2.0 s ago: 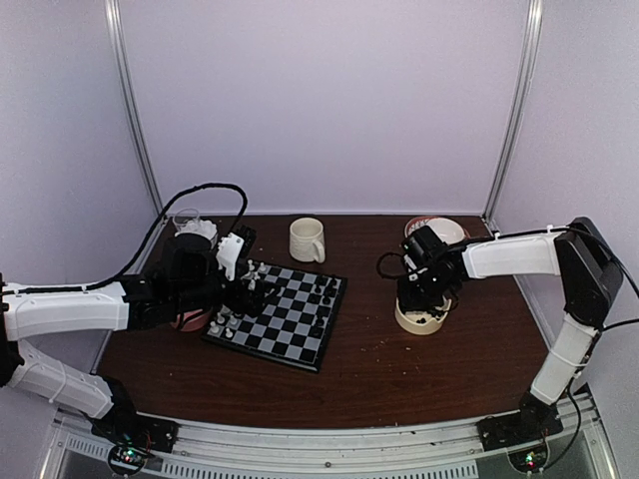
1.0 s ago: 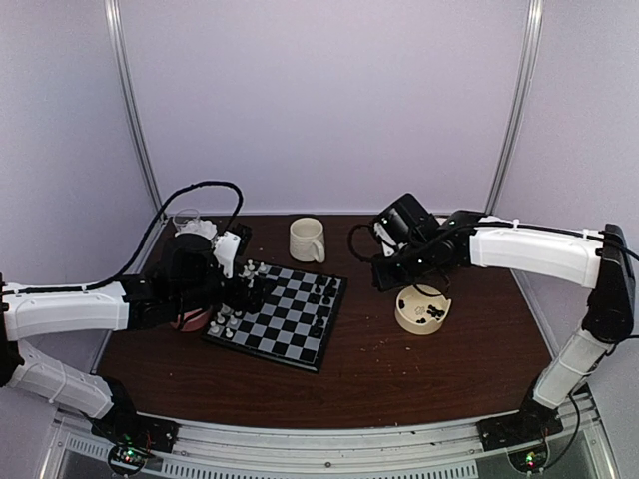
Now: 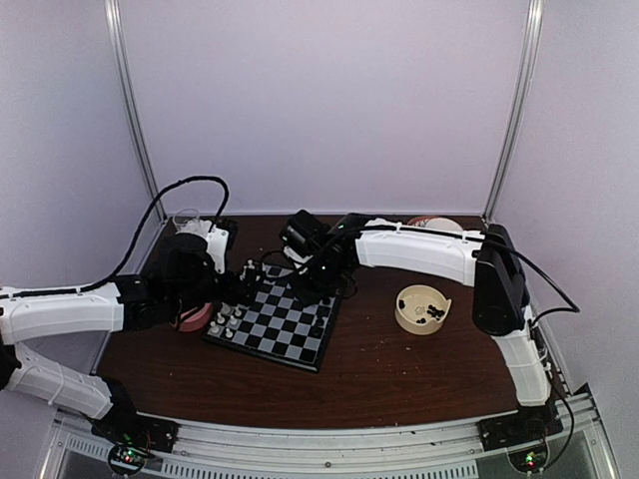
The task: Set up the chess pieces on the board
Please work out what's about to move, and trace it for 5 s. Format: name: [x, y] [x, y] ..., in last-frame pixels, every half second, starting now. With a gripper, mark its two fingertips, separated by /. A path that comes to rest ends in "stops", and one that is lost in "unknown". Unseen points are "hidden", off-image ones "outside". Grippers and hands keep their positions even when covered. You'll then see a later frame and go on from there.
robot's left gripper: [227, 263]/[264, 274] [211, 261]/[249, 268] [208, 261]/[246, 268] [208, 261]/[246, 268] [208, 262]/[247, 268] [209, 262]/[247, 268] [212, 262]/[250, 272] stops
robot's right gripper: [306, 297]/[307, 297] [309, 303]/[311, 302] [307, 303]/[309, 302] [307, 306]/[312, 303] [306, 305]/[313, 301] [330, 273]/[337, 269] [412, 291]/[420, 289] [402, 295]/[410, 294] [403, 303]/[410, 302] stops

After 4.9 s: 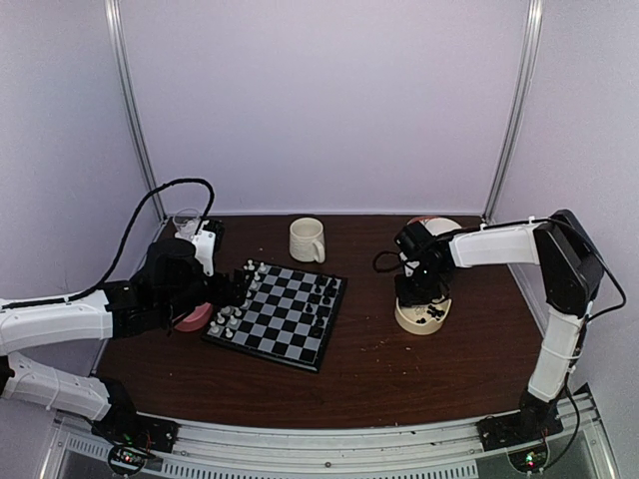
robot's right gripper: [401, 304]/[408, 303] [404, 300]/[415, 299] [403, 297]/[419, 297] [407, 295]/[413, 295] [414, 296]/[421, 296] [406, 297]/[417, 297] [406, 292]/[417, 296] [410, 288]/[420, 294] [408, 292]/[416, 297] [411, 288]/[419, 294] [410, 288]/[415, 291]

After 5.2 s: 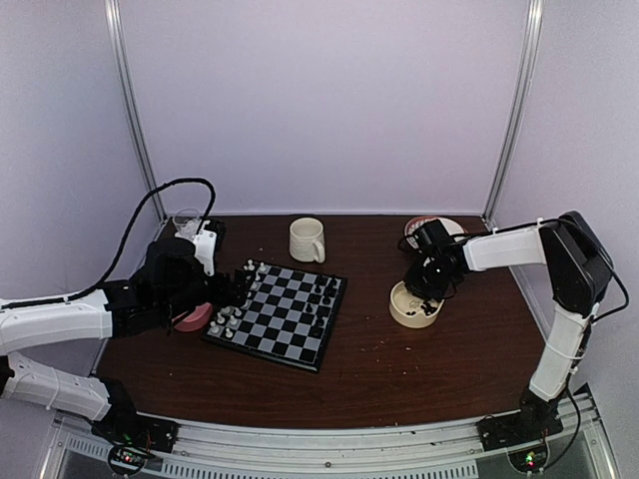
robot's right gripper: [410, 290]/[414, 292] [412, 291]/[422, 295] [407, 285]/[421, 288] [411, 285]/[426, 287] [409, 284]/[419, 284] [403, 283]/[412, 283] [407, 278]/[415, 278] [409, 277]/[416, 277] [409, 281]/[415, 281] stops

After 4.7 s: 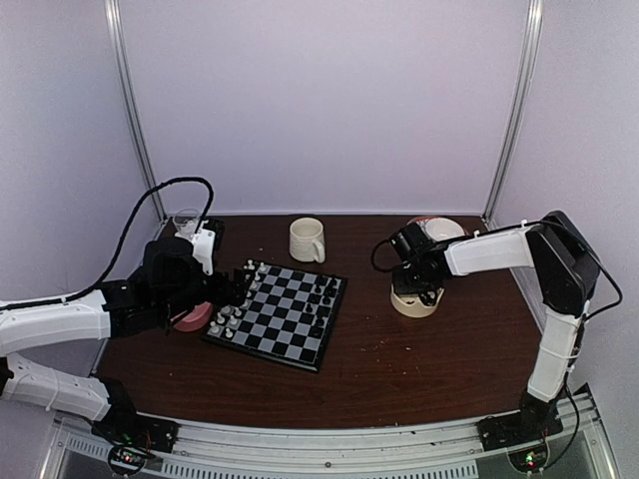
robot's left gripper: [217, 262]/[254, 273] [218, 263]/[255, 274] [224, 262]/[260, 274] [246, 269]/[277, 281] [269, 277]/[293, 278] [231, 275]/[259, 275] [176, 283]/[209, 281] [138, 282]/[170, 274] [138, 283]/[172, 277] [142, 285]/[177, 280] [162, 289]/[197, 289]
robot's right gripper: [406, 284]/[408, 284] [406, 278]/[408, 278] [390, 276]/[393, 276] [359, 284]/[361, 283] [338, 292]/[340, 291] [296, 300]/[297, 299] [277, 320]/[278, 319] [280, 330]/[281, 329] [276, 346]/[279, 334] [273, 353]/[279, 331] [277, 324]/[292, 300]

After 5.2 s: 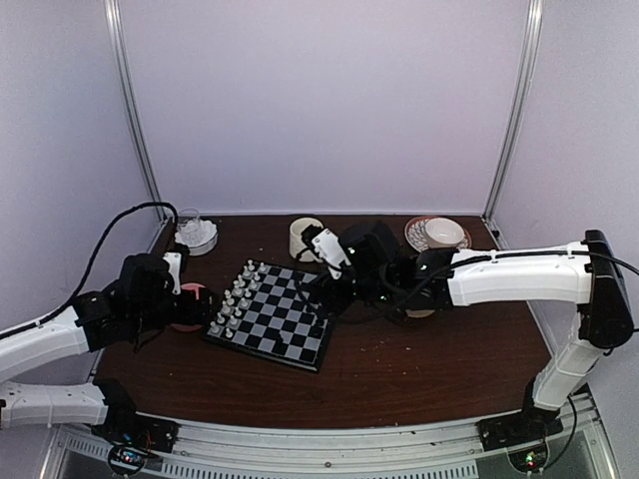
robot's left gripper: [185, 294]/[217, 297] [239, 297]/[270, 309] [258, 320]/[292, 333] [268, 326]/[291, 336] [270, 336]/[288, 344] [275, 338]/[285, 342] [268, 341]/[279, 346] [269, 338]/[279, 343] [271, 334]/[282, 339] [270, 335]/[277, 338] [266, 335]/[272, 339]
robot's right gripper: [306, 289]/[325, 273] [347, 279]/[368, 269] [366, 267]/[388, 260] [367, 267]/[389, 260] [367, 265]/[389, 259] [366, 266]/[388, 260] [358, 272]/[379, 265] [354, 276]/[375, 269] [353, 277]/[374, 269] [352, 278]/[373, 270] [337, 283]/[356, 278]

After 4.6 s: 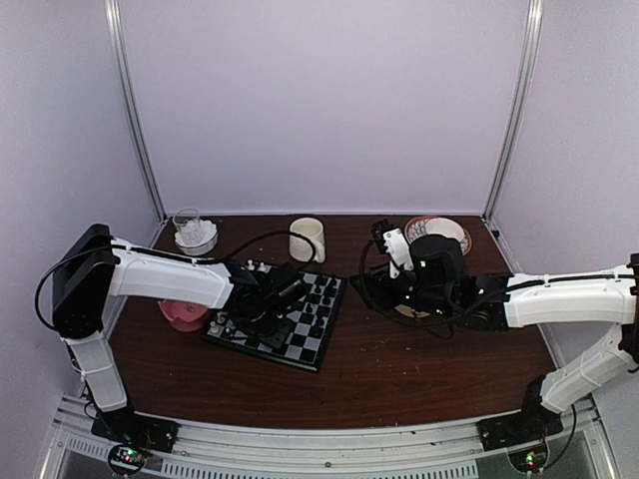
robot's left gripper: [269, 335]/[276, 338] [264, 335]/[270, 338] [269, 326]/[274, 330] [272, 327]/[277, 332] [278, 328]/[282, 334] [281, 330]/[285, 336] [281, 330]/[285, 335] [280, 328]/[285, 335] [259, 301]/[277, 323] [210, 243]/[235, 247] [212, 261]/[236, 266]
robot's right gripper: [351, 279]/[371, 271] [332, 287]/[349, 284] [312, 290]/[326, 290] [296, 311]/[307, 312] [288, 321]/[300, 323] [285, 326]/[293, 328] [281, 327]/[288, 330] [282, 329]/[282, 330] [296, 324]/[297, 324] [287, 284]/[289, 283] [299, 301]/[300, 300]

